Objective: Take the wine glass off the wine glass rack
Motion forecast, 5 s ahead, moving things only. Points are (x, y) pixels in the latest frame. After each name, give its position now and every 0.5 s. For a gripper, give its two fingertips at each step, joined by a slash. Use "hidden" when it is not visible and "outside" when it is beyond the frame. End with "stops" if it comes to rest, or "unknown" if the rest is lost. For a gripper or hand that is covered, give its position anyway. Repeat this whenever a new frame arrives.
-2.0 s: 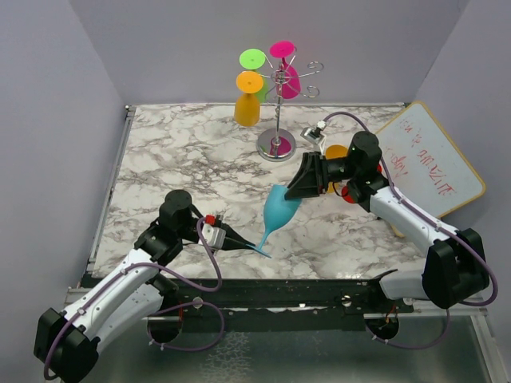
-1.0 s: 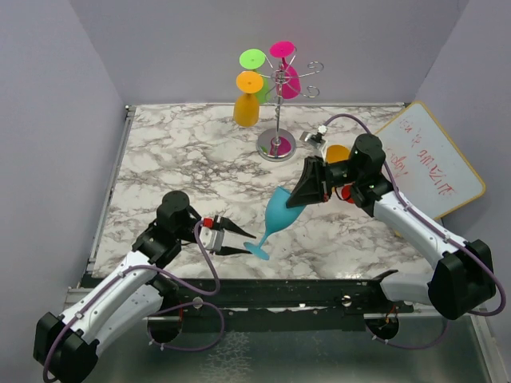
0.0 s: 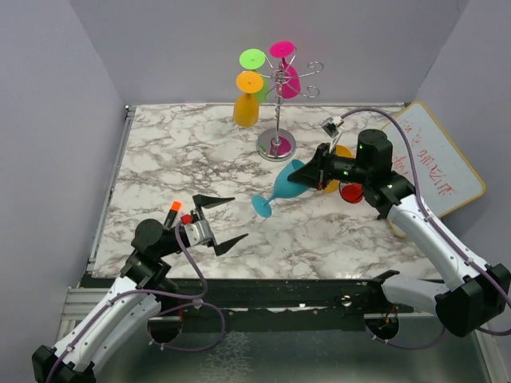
blue wine glass: (284, 184) (290, 193) (303, 196) (318, 192) (322, 190) (326, 187) stops
robot's left gripper: (236, 199)/(249, 232) (190, 174)/(219, 183) (192, 181)/(221, 188) stops
robot's right gripper: (289, 177)/(289, 177) (284, 178)/(284, 178) (299, 184)/(299, 184) (309, 180)/(309, 180) (314, 177)/(314, 177) (319, 174)/(319, 174) (317, 175)/(317, 175) (317, 174)/(318, 174) (314, 174)/(317, 174) (308, 172)/(321, 172) (296, 160)/(309, 160)

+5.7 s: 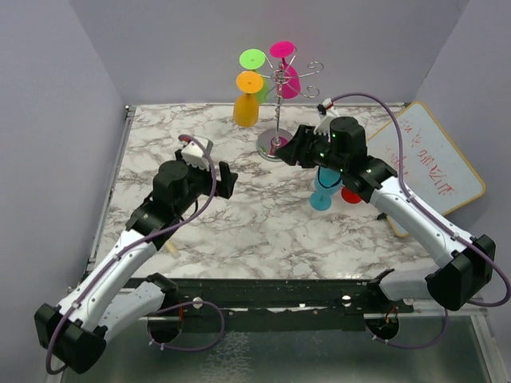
robot's left gripper: (209, 166)/(236, 174) (218, 121)/(240, 120) (229, 95)/(241, 86) (238, 85)/(243, 79) (241, 84)/(243, 82) (243, 84)/(243, 83) (242, 82)/(242, 82) (240, 84)/(240, 81) (237, 75)/(237, 74) (237, 79)/(238, 75) (237, 88)/(240, 81)
robot's right gripper: (276, 152)/(288, 152) (288, 161)/(300, 161) (291, 158)/(303, 158) (290, 158)/(303, 159) (292, 159)/(305, 160) stops

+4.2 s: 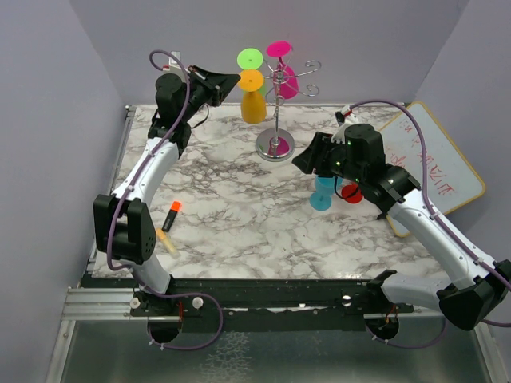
robot's left gripper: (237, 75)/(237, 75) (236, 84)/(238, 78) (239, 87)/(242, 82) (244, 86)/(244, 85) (244, 86)/(244, 85) (242, 86)/(243, 83) (241, 84)/(242, 83) (240, 86)/(243, 81) (238, 87)/(242, 80) stops

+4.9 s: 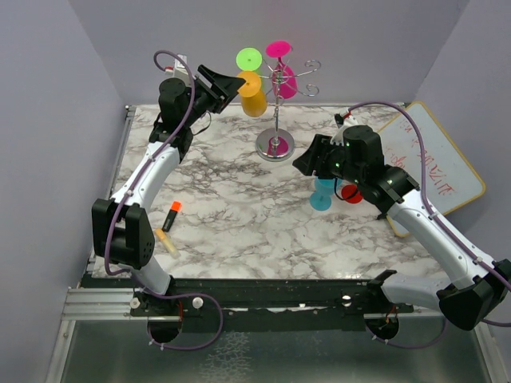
orange wine glass: (252, 94) (245, 102) (247, 100) (248, 100) (247, 98) (245, 94) (245, 91) (245, 88) (245, 86) (248, 86) (241, 81)
robot's left gripper: (236, 90)/(243, 79) (235, 89)/(243, 77) (235, 88)/(243, 78) (239, 88)/(246, 80) (245, 87)/(246, 85) (246, 86)/(246, 86) (242, 80)/(242, 80) (240, 75)/(240, 75) (240, 75)/(240, 75) (245, 76)/(245, 76) (238, 72)/(238, 72)

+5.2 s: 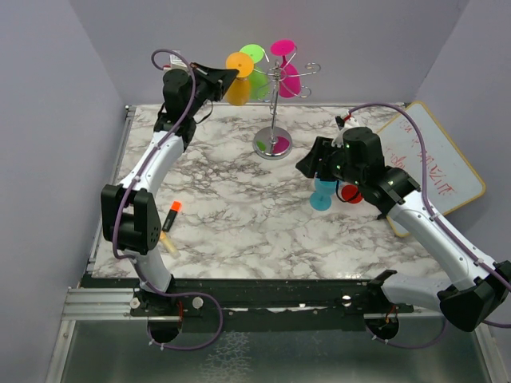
orange wine glass: (239, 79) (236, 77) (239, 79) (244, 77) (247, 81) (246, 92) (243, 104) (241, 116) (246, 150) (253, 166) (254, 174)
robot's left gripper: (235, 69)/(235, 69) (233, 67)/(233, 67) (237, 68)/(237, 68) (243, 67)/(243, 67) (247, 71)/(247, 71) (248, 83)/(248, 83) (241, 86)/(241, 86) (241, 115)/(241, 115) (243, 156)/(243, 156) (247, 174)/(247, 174) (247, 172)/(249, 174)
robot's right gripper: (298, 164)/(312, 165) (299, 164)/(313, 165) (299, 164)/(313, 165) (299, 164)/(313, 165) (299, 164)/(313, 166) (299, 165)/(313, 166) (299, 167)/(312, 170) (298, 166)/(311, 169) (275, 164)/(283, 165) (261, 167)/(264, 167) (261, 172)/(261, 172)

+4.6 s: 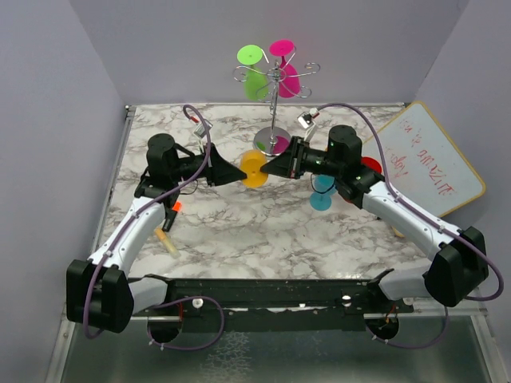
orange wine glass: (254, 169) (254, 175) (255, 181) (254, 183) (259, 185) (268, 187) (271, 187) (274, 188) (276, 188) stops
robot's left gripper: (247, 174)/(247, 174) (247, 171)/(249, 173) (254, 178)/(255, 179) (255, 182)/(255, 182) (257, 209)/(257, 209) (257, 219)/(257, 219) (256, 221)/(256, 221) (256, 223)/(256, 223) (258, 222)/(258, 222) (258, 222)/(258, 222) (260, 214)/(256, 227)
robot's right gripper: (261, 168)/(262, 168) (261, 174)/(261, 174) (262, 178)/(262, 178) (262, 179)/(262, 179) (274, 159)/(280, 156) (285, 161)/(287, 159) (288, 166)/(285, 162) (287, 150)/(288, 148) (287, 165)/(284, 165) (287, 168)/(285, 168) (288, 171)/(288, 171)

